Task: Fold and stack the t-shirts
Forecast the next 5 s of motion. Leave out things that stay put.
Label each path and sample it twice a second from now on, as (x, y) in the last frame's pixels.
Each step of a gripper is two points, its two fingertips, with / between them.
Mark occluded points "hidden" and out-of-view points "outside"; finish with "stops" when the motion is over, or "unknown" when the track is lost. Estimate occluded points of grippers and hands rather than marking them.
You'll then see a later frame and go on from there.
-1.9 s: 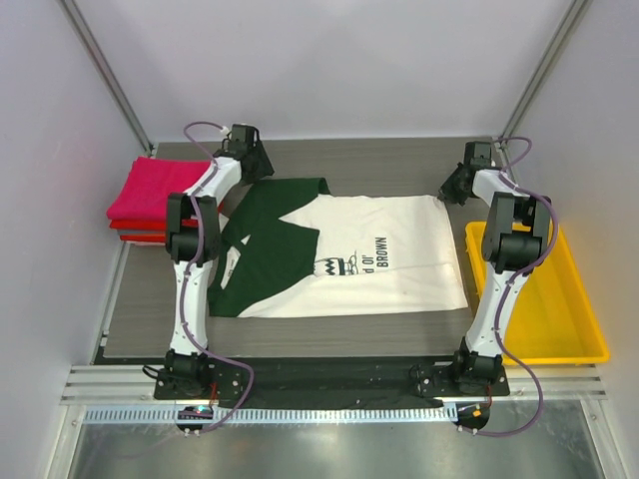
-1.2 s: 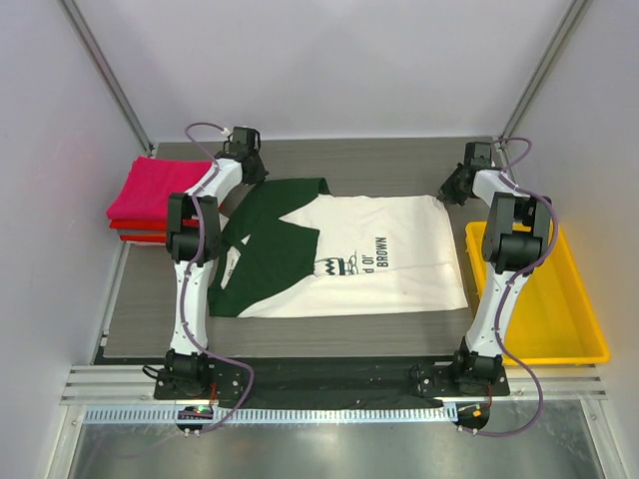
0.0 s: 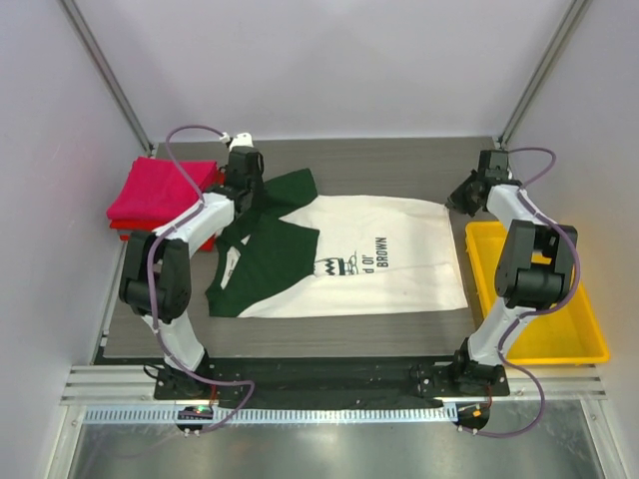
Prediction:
green and white t-shirt: (335, 253) (335, 260) (335, 267) (335, 270) stops
robot's left gripper: (255, 184)/(255, 184) (243, 196)/(243, 196) (236, 219)/(236, 219) (233, 232)/(233, 232) (232, 254)/(232, 254) (234, 265)/(236, 264) (235, 265)/(238, 263) (259, 243)/(264, 241) (261, 258)/(265, 256) (255, 272)/(259, 271) (230, 258)/(245, 248)
robot's right gripper: (449, 205)/(449, 205) (459, 220)/(459, 220) (462, 232)/(462, 232) (464, 239)/(464, 239) (464, 246)/(464, 246) (467, 239)/(473, 248) (450, 239)/(454, 243) (450, 260)/(450, 260) (448, 260)/(448, 260) (372, 238)/(375, 239) (309, 217)/(317, 220)

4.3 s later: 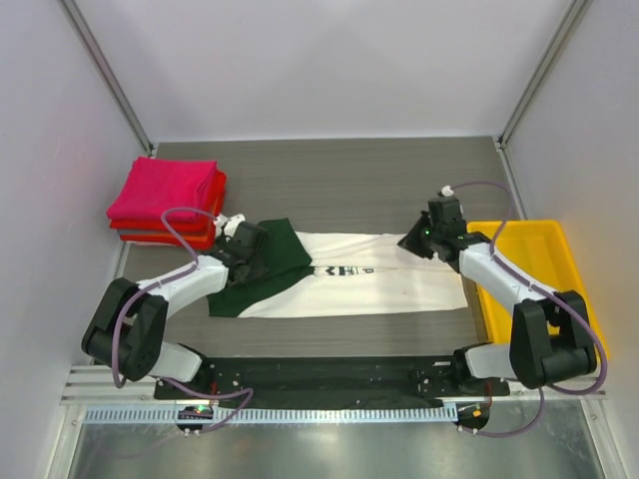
robot's left gripper: (257, 272)/(260, 270) (238, 264)/(253, 255) (239, 256)/(253, 246) (247, 251)/(255, 245) (249, 241)/(249, 241) (248, 252)/(248, 252) (258, 272)/(258, 272) (253, 288)/(268, 278) (250, 253)/(254, 250) (255, 254)/(255, 254) (257, 256)/(257, 256)
robot's right gripper: (400, 244)/(400, 244) (325, 220)/(333, 223) (294, 231)/(301, 233) (289, 234)/(296, 237) (291, 238)/(291, 238) (294, 242)/(295, 243) (303, 266)/(304, 266) (307, 278)/(315, 280) (285, 249)/(286, 249) (273, 260)/(273, 260) (278, 289)/(279, 289)

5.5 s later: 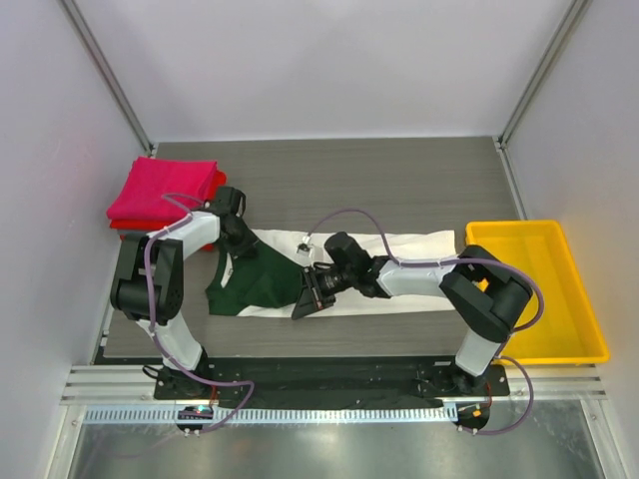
robot's left gripper: (256, 255)/(256, 255) (255, 247)/(255, 247) (260, 259)/(260, 259) (258, 264)/(258, 264) (256, 257)/(257, 256) (267, 261)/(277, 259) (274, 279)/(283, 278) (265, 286)/(265, 286) (252, 297)/(252, 297) (247, 297)/(247, 297) (250, 284)/(250, 284)
robot's right gripper: (294, 316)/(295, 316) (292, 267)/(295, 266) (289, 275)/(294, 274) (305, 301)/(309, 301) (309, 303)/(318, 300) (300, 293)/(312, 288) (310, 298)/(314, 297) (318, 303)/(318, 303) (316, 302)/(317, 302) (312, 298)/(313, 297) (315, 289)/(316, 288)

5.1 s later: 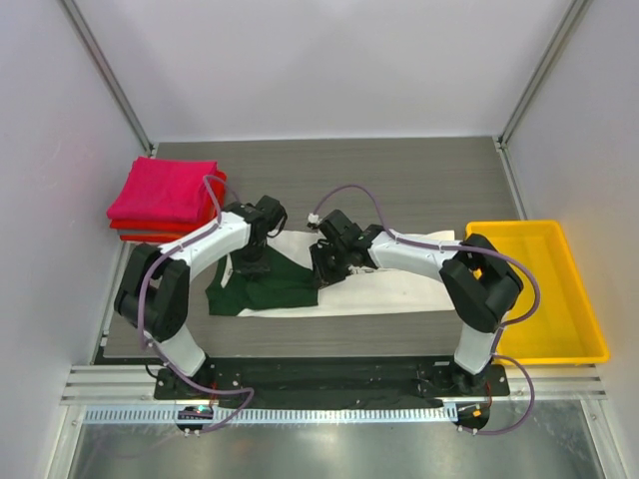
robot's left gripper: (251, 281)/(252, 280) (244, 264)/(259, 262) (250, 283)/(261, 280) (254, 284)/(264, 279) (247, 280)/(259, 274) (254, 282)/(261, 279) (256, 273)/(256, 273) (242, 278)/(248, 276) (260, 268)/(260, 268) (256, 296)/(256, 296) (241, 286)/(241, 286)
robot's right gripper: (314, 287)/(318, 286) (315, 277)/(327, 274) (302, 293)/(302, 293) (306, 292)/(306, 292) (305, 293)/(305, 293) (305, 292)/(305, 292) (305, 292)/(305, 292) (305, 292)/(305, 292) (305, 292)/(305, 292) (305, 292)/(305, 292) (309, 283)/(313, 284)

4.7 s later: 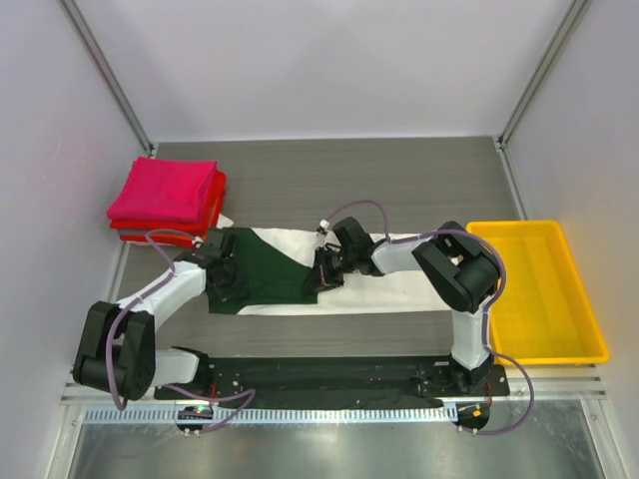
robot's left gripper: (246, 294)/(246, 294) (248, 271)/(248, 271) (301, 233)/(301, 233) (327, 237)/(327, 237) (334, 233)/(334, 233) (333, 232)/(333, 232) (335, 227)/(335, 227) (342, 230)/(342, 230) (339, 229)/(339, 229) stops
robot's right gripper: (305, 292)/(305, 292) (328, 256)/(330, 256) (349, 252)/(349, 252) (351, 249)/(351, 249) (353, 263)/(353, 263) (376, 254)/(376, 254) (393, 261)/(393, 261) (412, 257)/(412, 257) (440, 272)/(440, 272) (447, 243)/(447, 243) (453, 240)/(453, 240)

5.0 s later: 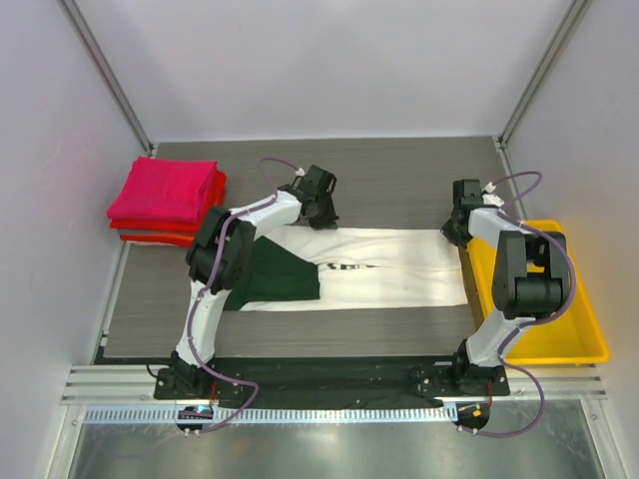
green and white t-shirt: (338, 267) (339, 267) (339, 267) (339, 267) (339, 267) (339, 266) (338, 264) (336, 258) (331, 258) (325, 259) (324, 259)
robot's left gripper: (336, 226)/(336, 226) (333, 220)/(336, 219) (307, 202)/(307, 202) (258, 247)/(258, 247) (250, 261)/(250, 261) (252, 256)/(252, 256) (254, 250)/(254, 250) (264, 232)/(264, 232) (313, 186)/(313, 186) (339, 172)/(339, 172) (339, 168)/(344, 161)
robot's right gripper: (452, 240)/(452, 240) (454, 238)/(454, 238) (434, 222)/(434, 222) (423, 257)/(423, 257) (424, 279)/(424, 279) (422, 289)/(422, 289) (418, 287)/(418, 287) (400, 289)/(400, 289) (320, 313)/(320, 313) (310, 262)/(319, 262) (375, 216)/(387, 223)

